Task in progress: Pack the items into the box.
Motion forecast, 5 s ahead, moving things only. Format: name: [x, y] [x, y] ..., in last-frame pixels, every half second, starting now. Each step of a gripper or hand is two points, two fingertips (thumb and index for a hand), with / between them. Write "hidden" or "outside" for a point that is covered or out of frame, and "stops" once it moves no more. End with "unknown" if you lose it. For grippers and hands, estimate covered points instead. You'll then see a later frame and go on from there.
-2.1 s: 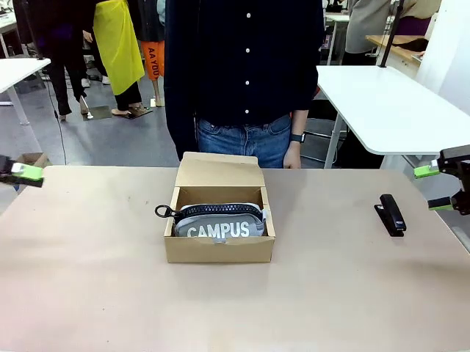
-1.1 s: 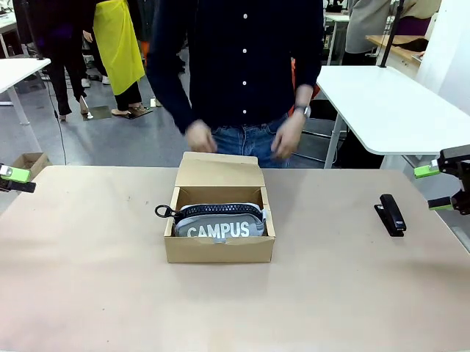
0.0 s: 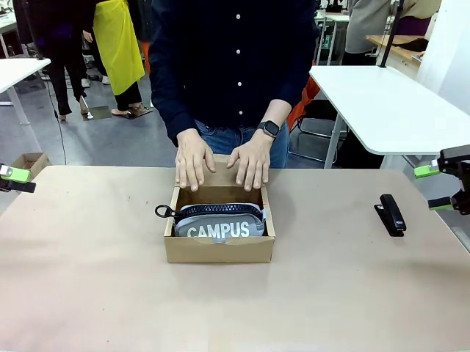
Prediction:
brown cardboard box: [220, 213] [220, 213] [220, 213] [220, 213] [220, 213] [220, 213] [220, 213] [220, 213] [220, 213] [220, 202] [219, 194]
hand on the left: [214, 171]/[201, 183] [217, 168]/[205, 180] [217, 167]/[205, 180] [222, 155]/[212, 168] outside outside outside outside outside outside outside
hand on the right: [228, 166]/[239, 183] [228, 164]/[239, 182] [229, 163]/[241, 182] [231, 151]/[239, 171] [264, 166]/[269, 178] [272, 170]/[276, 180] [268, 170]/[272, 180] [268, 169]/[272, 180] [272, 171]/[277, 181] [281, 171]/[285, 182] [285, 173]/[290, 183]
robot's left gripper: [27, 178]/[34, 187] [27, 178]/[34, 187] [74, 179]/[87, 197] [86, 161]/[98, 184] [102, 160]/[112, 184] [140, 148]/[144, 171] [166, 161]/[164, 181] [183, 162]/[180, 182] [189, 164]/[187, 179] [187, 159]/[187, 173] [182, 153]/[185, 165]
robot's right gripper: [429, 205]/[416, 174] [429, 205]/[416, 174] [356, 190]/[353, 156] [327, 187]/[329, 153] [310, 191]/[309, 158] [283, 185]/[277, 159] [268, 185]/[262, 161] [255, 187]/[249, 162] [250, 184]/[247, 161] [250, 180]/[246, 158] [253, 179]/[249, 157]

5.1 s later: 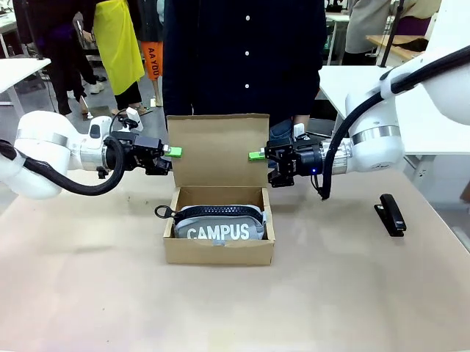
brown cardboard box: [219, 194] [219, 194] [220, 195] [220, 198] [220, 205] [219, 214] [219, 223] [219, 227] stops
robot's left gripper: [181, 154]/[184, 166] [181, 155]/[183, 167] [183, 152]/[187, 162] [185, 149]/[192, 150] [179, 156]/[186, 151] [168, 175]/[176, 166] [130, 176]/[143, 165] [129, 164]/[139, 152] [183, 191]/[188, 175] [189, 206]/[193, 189] [187, 208]/[191, 190]
robot's right gripper: [253, 179]/[250, 157] [254, 180]/[250, 159] [254, 179]/[250, 160] [257, 160]/[252, 154] [257, 159]/[252, 160] [273, 169]/[268, 171] [292, 176]/[290, 178] [294, 172]/[293, 175] [256, 177]/[253, 183] [250, 195]/[247, 205] [251, 194]/[248, 205]

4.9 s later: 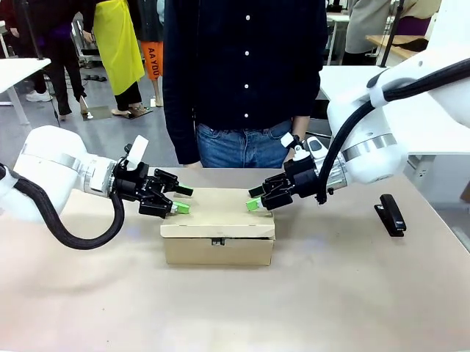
brown cardboard box: [218, 227] [219, 227] [219, 227] [219, 227] [219, 227] [219, 227] [222, 220] [223, 208] [225, 197] [236, 188] [247, 184]
hand on the left: [203, 181]/[197, 191] [203, 181]/[197, 191] [203, 181]/[197, 191] [204, 181]/[197, 191] [204, 180]/[198, 191] [192, 168]/[190, 181] [205, 153]/[203, 172] [182, 170]/[199, 194] [156, 179]/[187, 203] [185, 148]/[197, 166] outside
hand on the right: [283, 175]/[287, 185] [281, 174]/[286, 184] [281, 174]/[286, 184] [282, 174]/[286, 184] [282, 174]/[286, 184] [281, 160]/[274, 172] [284, 177]/[270, 196] [268, 173]/[259, 190] [259, 148]/[256, 159] [278, 142]/[281, 149] [292, 140]/[297, 146]
robot's left gripper: [188, 210]/[192, 192] [163, 179]/[169, 163] [81, 156]/[92, 157] [45, 155]/[54, 160] stops
robot's right gripper: [250, 195]/[247, 206] [271, 179]/[273, 185] [335, 171]/[352, 155] [365, 176]/[378, 156] stops

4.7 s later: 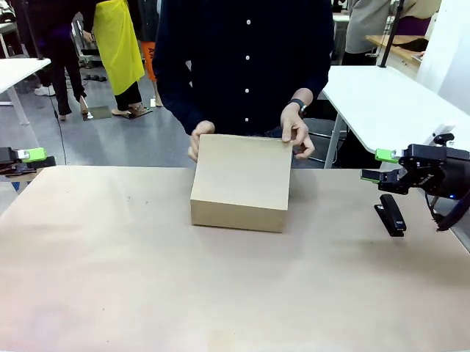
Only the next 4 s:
brown cardboard box: [241, 184] [251, 184] [255, 184] [253, 192] [254, 198] stops
hand on the left: [196, 135]/[201, 152] outside outside [241, 153]/[231, 162] [223, 165]/[214, 170] [225, 166]/[220, 170] [220, 155]/[217, 157] [208, 162]/[202, 170] outside
hand on the right: [286, 139]/[292, 144] [296, 140]/[301, 146] [299, 141]/[303, 147] [294, 151]/[299, 157] [290, 159]/[294, 166] [285, 165]/[290, 171] [284, 163]/[299, 167] [267, 166]/[276, 171] [272, 172]/[277, 182]

